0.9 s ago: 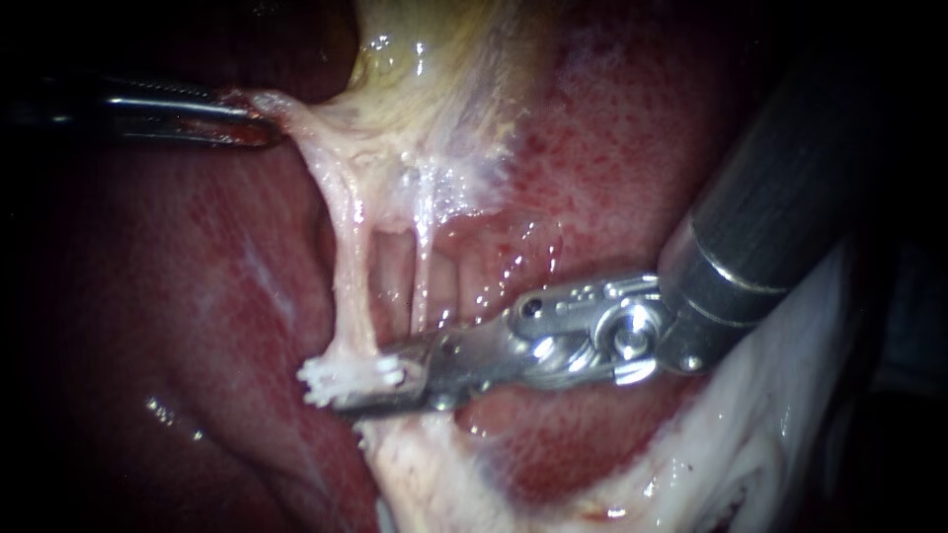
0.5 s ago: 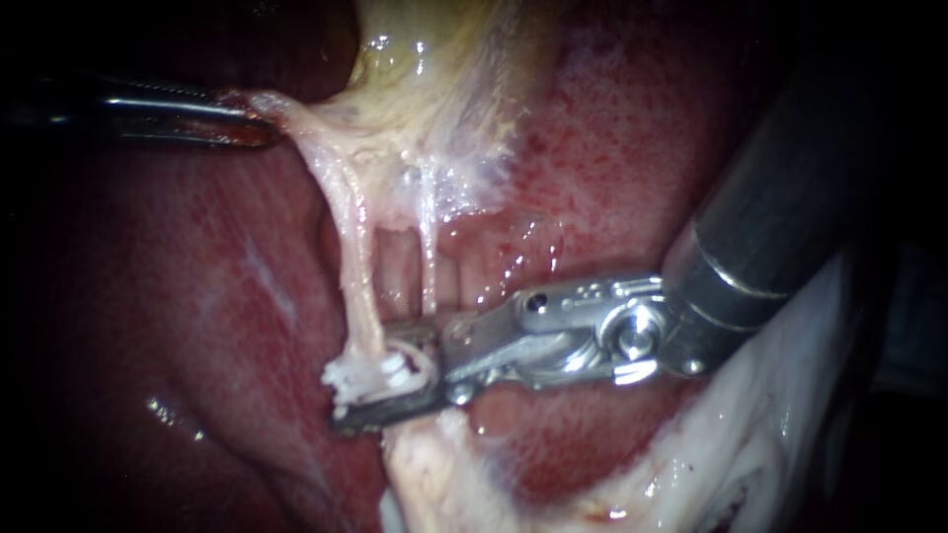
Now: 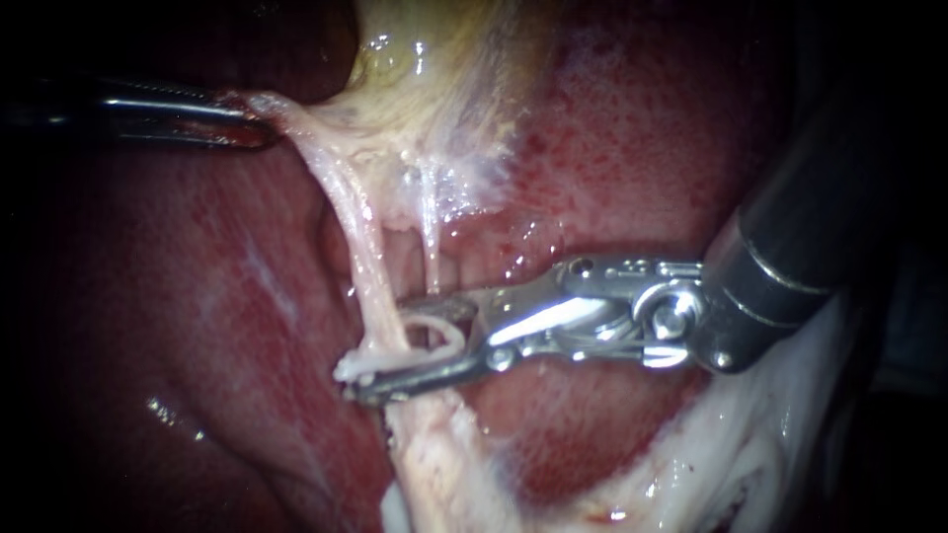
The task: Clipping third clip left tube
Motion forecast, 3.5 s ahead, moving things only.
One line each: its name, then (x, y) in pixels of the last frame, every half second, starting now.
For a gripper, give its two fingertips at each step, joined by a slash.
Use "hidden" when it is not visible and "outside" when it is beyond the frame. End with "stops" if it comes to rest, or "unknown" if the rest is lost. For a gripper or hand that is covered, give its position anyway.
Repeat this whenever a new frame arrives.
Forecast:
white surgical clip: (409, 348) (384, 318) (360, 299) (357, 302) (372, 313) (359, 318) (339, 310) (334, 305)
thick pale pink tube: (373, 290) (353, 286) (334, 284) (338, 284) (364, 286) (364, 287) (355, 285) (355, 284)
right gripper: (344, 394)/(360, 324) (318, 360)/(338, 294) (294, 336)/(316, 275) (293, 338)/(313, 281) (312, 351)/(327, 293) (300, 357)/(313, 300) (276, 350)/(286, 292) (273, 330)/(278, 295)

